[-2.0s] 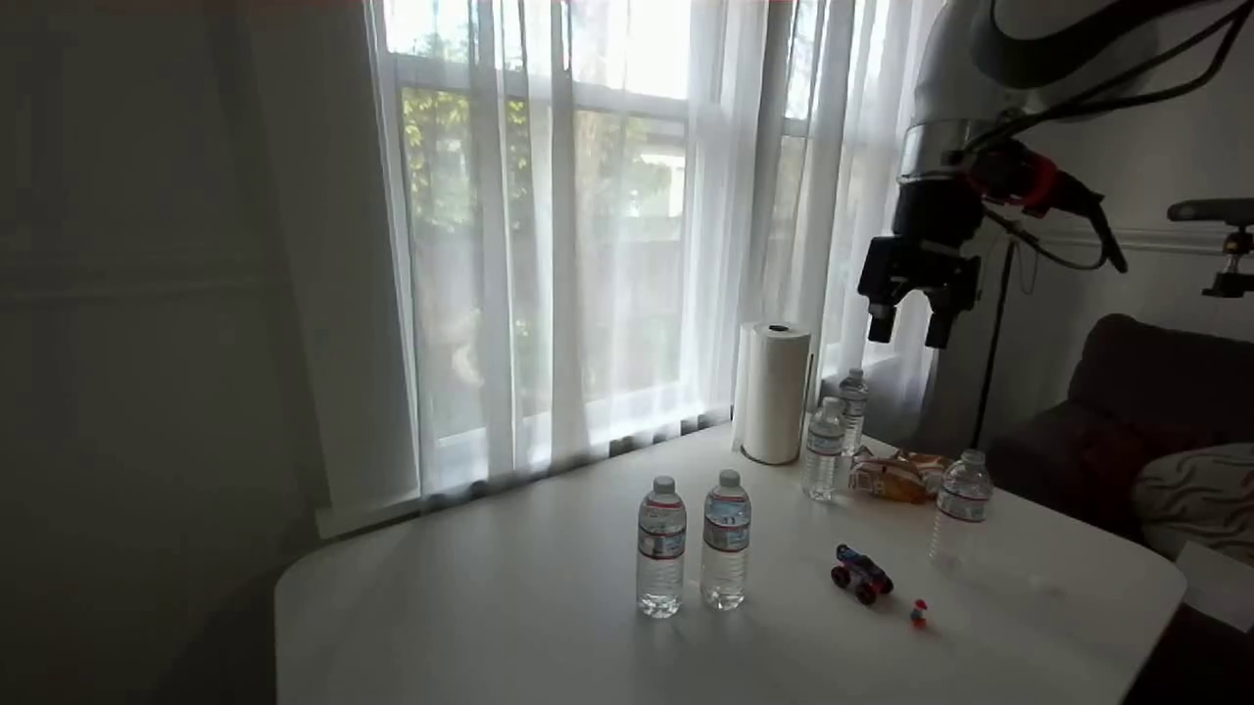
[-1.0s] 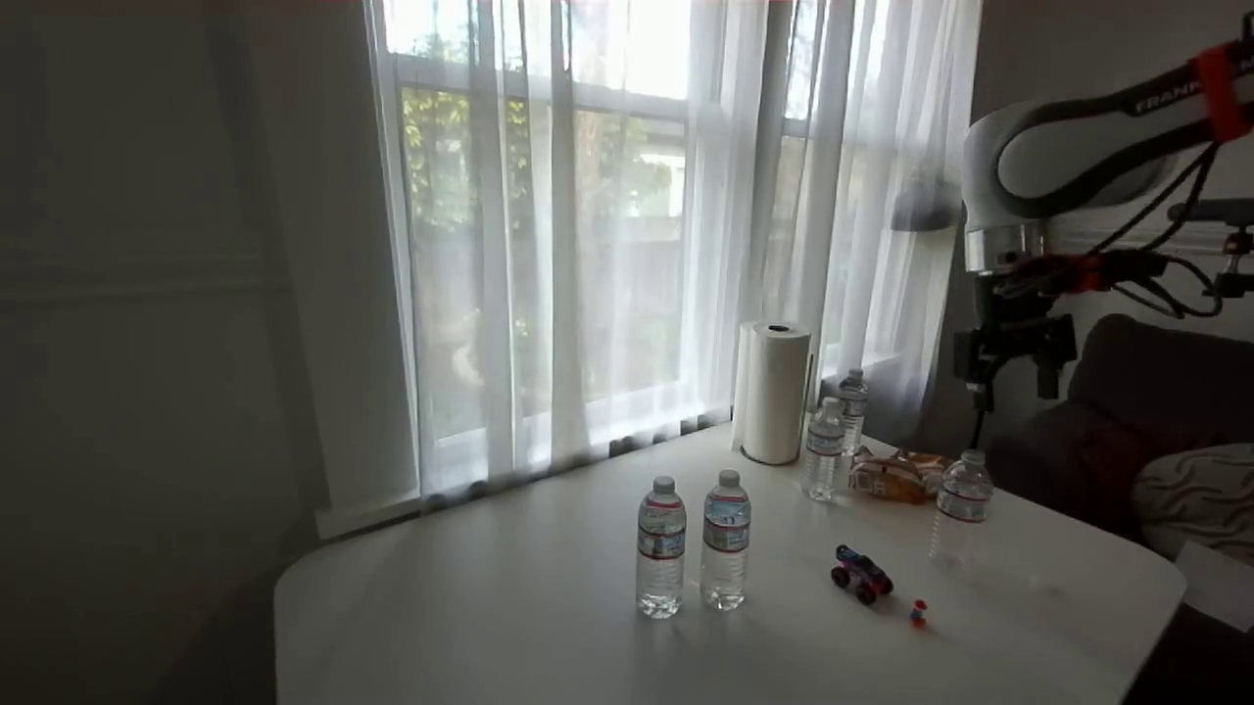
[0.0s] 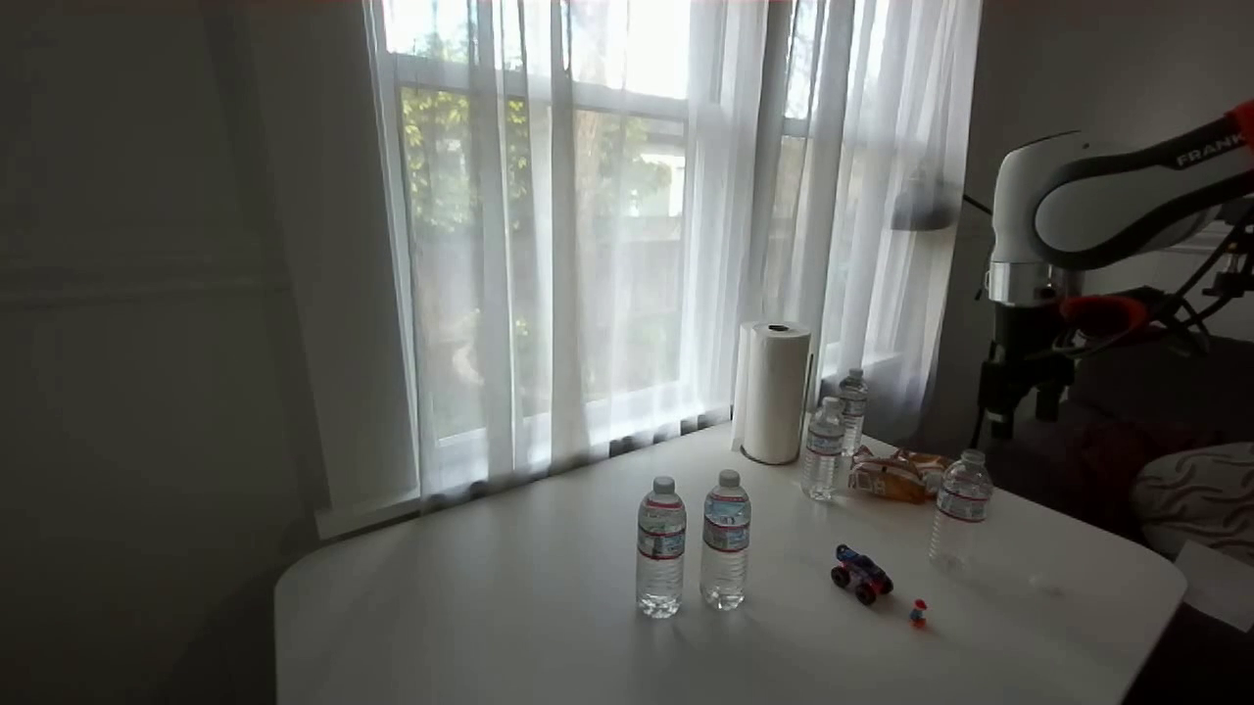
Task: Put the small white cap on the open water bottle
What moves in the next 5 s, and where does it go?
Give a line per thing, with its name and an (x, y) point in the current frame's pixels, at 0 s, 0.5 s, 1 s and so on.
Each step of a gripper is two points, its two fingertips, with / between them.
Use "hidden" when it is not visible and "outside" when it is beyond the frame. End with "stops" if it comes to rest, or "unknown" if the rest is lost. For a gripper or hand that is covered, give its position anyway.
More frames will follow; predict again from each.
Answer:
gripper: (1045, 420)/(1003, 437) (1063, 445)/(1030, 465) (1071, 477)/(1038, 496) (1080, 512)/(1044, 530) (1072, 544)/(1030, 558) (1067, 564)/(1024, 578) (1062, 574)/(1026, 585) (1055, 575)/(1027, 585) stops

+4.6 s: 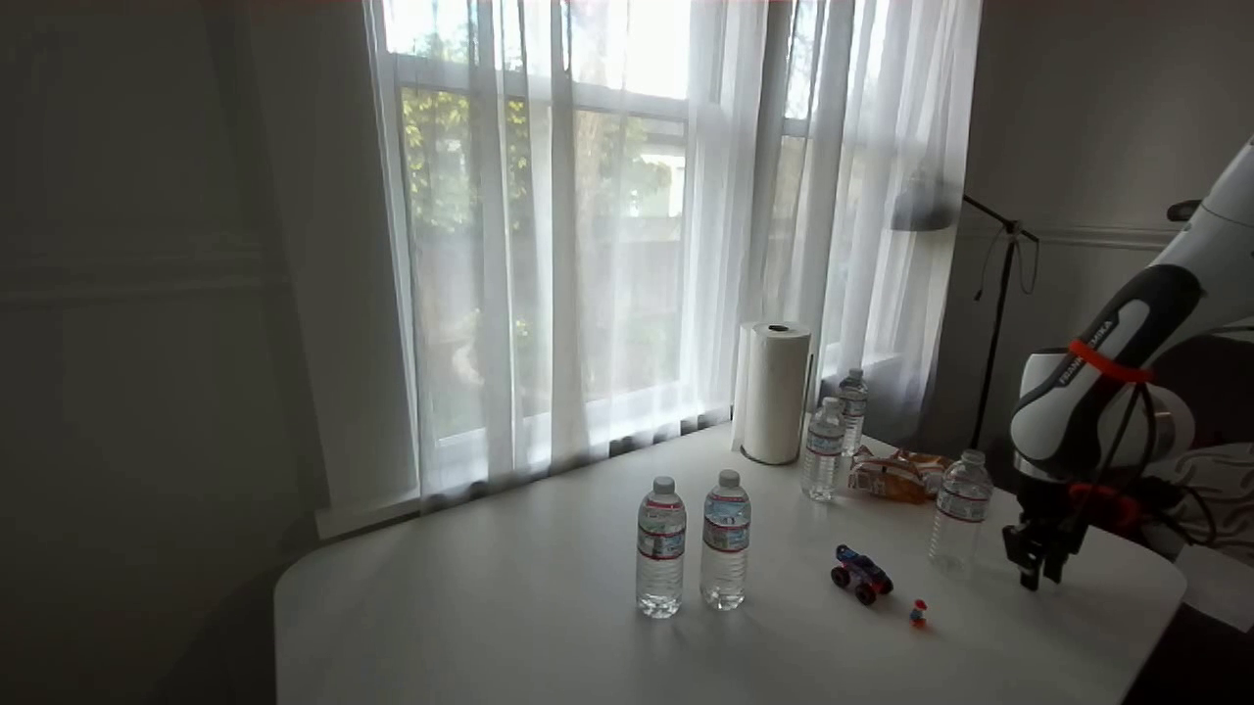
small white bottle cap: (1040, 582) (1040, 582) (1040, 582) (1040, 582) (1040, 582) (1040, 580) (1039, 578) (1039, 576) (1035, 556) (1030, 531) (1025, 507)
gripper: (1052, 579)/(1030, 586) (1048, 576)/(1029, 583) (1047, 575)/(1027, 581) (1049, 577)/(1030, 583) (1052, 579)/(1033, 586) (1052, 580)/(1035, 586) (1049, 580)/(1036, 584) (1046, 575)/(1034, 579) (1043, 556)/(1030, 561) (1037, 528)/(1026, 533) (1030, 503)/(1018, 508)

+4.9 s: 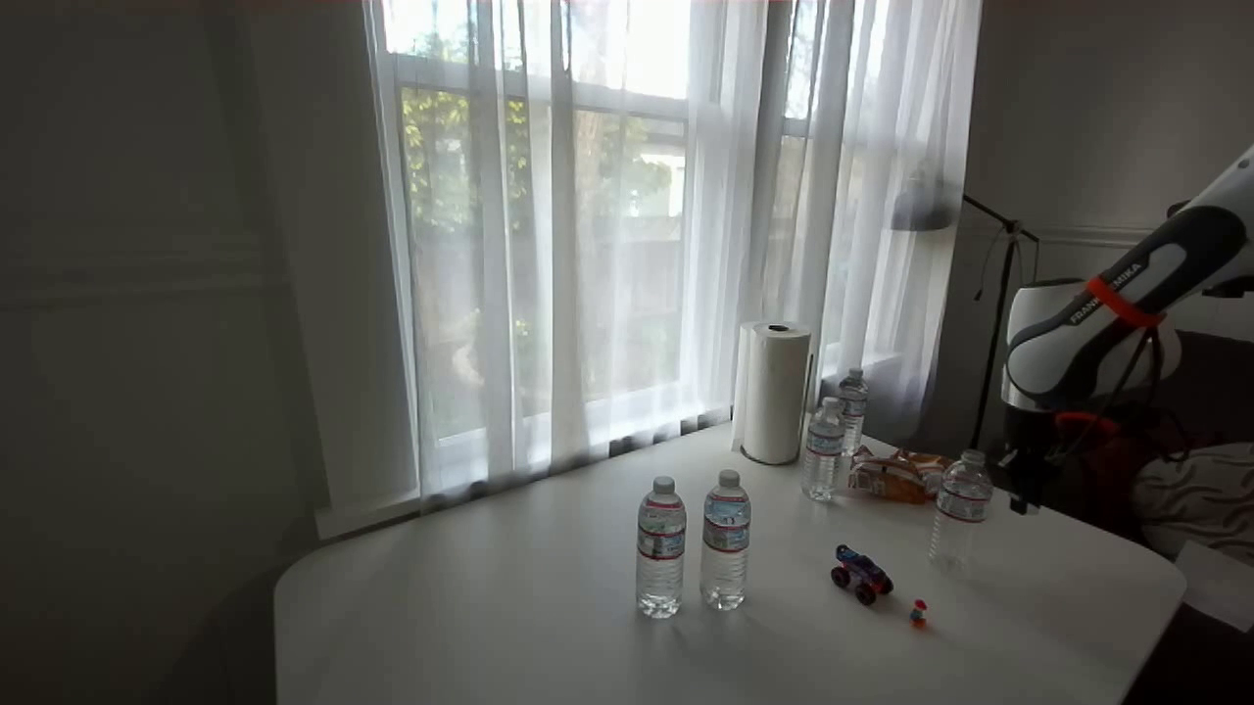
small white bottle cap: (1027, 509) (1014, 491) (1005, 474) (998, 458) (990, 451) (983, 448) stops
gripper: (1031, 506)/(1019, 511) (1021, 488)/(1010, 493) (1018, 469)/(1007, 473) (1010, 450)/(999, 454) (993, 438)/(984, 443) (990, 433)/(982, 438) (982, 437)/(975, 442) stops

